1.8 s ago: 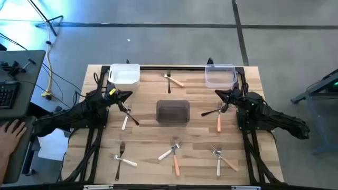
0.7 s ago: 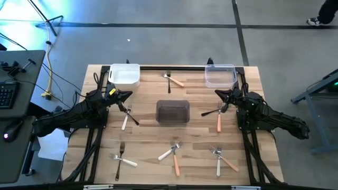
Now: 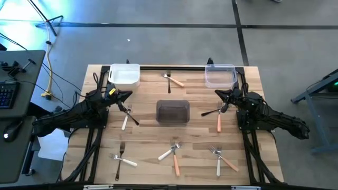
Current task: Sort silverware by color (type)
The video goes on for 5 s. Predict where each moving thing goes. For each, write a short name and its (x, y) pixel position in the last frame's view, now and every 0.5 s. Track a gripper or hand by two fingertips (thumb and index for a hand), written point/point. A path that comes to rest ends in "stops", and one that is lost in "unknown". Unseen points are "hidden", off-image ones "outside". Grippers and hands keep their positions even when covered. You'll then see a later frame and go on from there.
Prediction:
peach-handled fork: (173, 80) (173, 80) (173, 80) (173, 80) (173, 80) (173, 80) (173, 80) (173, 80) (169, 80) (166, 81) (166, 82)
hand on the left: outside outside outside outside (142, 178)/(147, 168) (144, 174)/(151, 165) (142, 172)/(149, 162) (140, 170)/(149, 161) (136, 174)/(143, 165) (133, 178)/(140, 168) (136, 177)/(143, 168)
robot's left gripper: (132, 92)/(133, 92) (133, 93)/(133, 93) (144, 90)/(144, 90) (162, 78)/(162, 78) (167, 72)/(167, 72) (169, 72)/(168, 76) (167, 73)/(166, 77) (164, 74)/(163, 78) (156, 78)/(156, 80) (157, 77)/(157, 79) (161, 80)/(160, 83)

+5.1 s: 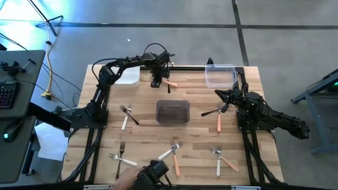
peach-handled fork: (166, 82) (166, 81) (163, 79) (176, 112) (177, 112) (178, 116) (178, 114) (177, 115) (175, 116) stops
robot's left gripper: (160, 80)/(160, 83) (160, 81)/(160, 81) (162, 84)/(162, 84) (167, 110)/(167, 110) (171, 109)/(170, 109) (172, 113)/(172, 113) (171, 109)/(171, 109) (171, 110)/(171, 111) (170, 112)/(170, 112) (169, 113)/(169, 113) (172, 110)/(170, 113)

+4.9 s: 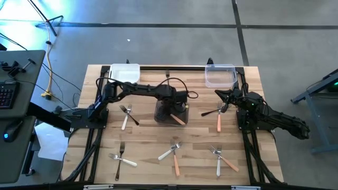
dark metal fork: (216, 110) (216, 110) (216, 110) (216, 110) (216, 110) (216, 110) (216, 110) (216, 110) (216, 109) (214, 101) (217, 85)
robot's left gripper: (171, 111)/(169, 114) (175, 109)/(174, 110) (173, 108)/(173, 108) (156, 99)/(156, 99) (149, 96)/(149, 96) stops
robot's right gripper: (215, 91)/(215, 91) (215, 91)/(215, 91) (215, 91)/(215, 91) (215, 90)/(215, 90) (216, 89)/(216, 89) (211, 94)/(211, 94) (211, 108)/(211, 108) (216, 112)/(216, 108) (216, 112)/(216, 111) (214, 101)/(214, 100) (219, 75)/(219, 75)

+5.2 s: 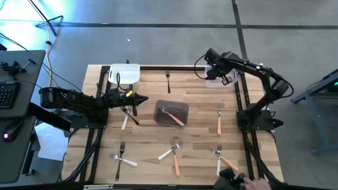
hand on the right: (243, 185)/(244, 178) (241, 178)/(241, 171) (241, 176)/(241, 169) (240, 176)/(240, 168) (238, 175)/(237, 167) (235, 173)/(234, 166) (238, 175)/(239, 169) (248, 181)/(249, 175) outside outside outside
robot's right gripper: (219, 73)/(219, 73) (219, 74)/(219, 73) (222, 72)/(222, 72) (221, 75)/(221, 74) (219, 77)/(219, 77) (219, 77)/(218, 76) (217, 75)/(216, 71) (225, 75)/(225, 75) (233, 82)/(233, 82) (231, 81)/(231, 81) (218, 91)/(218, 91)

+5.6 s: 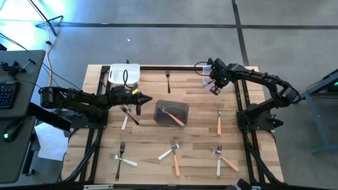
robot's left gripper: (153, 99)/(153, 99) (153, 101)/(153, 101) (153, 101)/(153, 101) (152, 103)/(152, 103) (152, 103)/(152, 103) (152, 102)/(152, 102) (152, 102)/(152, 102) (152, 102)/(152, 102) (146, 102)/(146, 102) (137, 107)/(137, 107) (135, 115)/(135, 115)
robot's right gripper: (217, 85)/(217, 85) (205, 93)/(205, 93) (193, 108)/(193, 108) (189, 106)/(189, 106) (190, 97)/(190, 97) (190, 125)/(190, 125) (186, 126)/(186, 126) (186, 120)/(186, 120) (195, 102)/(195, 102) (190, 88)/(190, 88) (192, 83)/(192, 83)

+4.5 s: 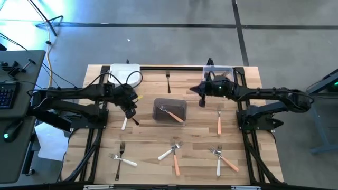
white-handled fork: (170, 151) (170, 151) (170, 151) (170, 151) (170, 151) (170, 151) (170, 151) (171, 151) (170, 151) (164, 144) (157, 137)
robot's left gripper: (137, 107)/(137, 107) (135, 115)/(135, 115) (156, 128)/(156, 128) (166, 140)/(166, 141) (165, 147)/(167, 153) (167, 147)/(169, 153) (168, 148)/(171, 154) (166, 149)/(169, 154) (162, 148)/(163, 150) (158, 146)/(158, 147) (155, 142)/(155, 143)
robot's right gripper: (190, 88)/(190, 88) (192, 83)/(192, 83) (194, 77)/(194, 77) stops

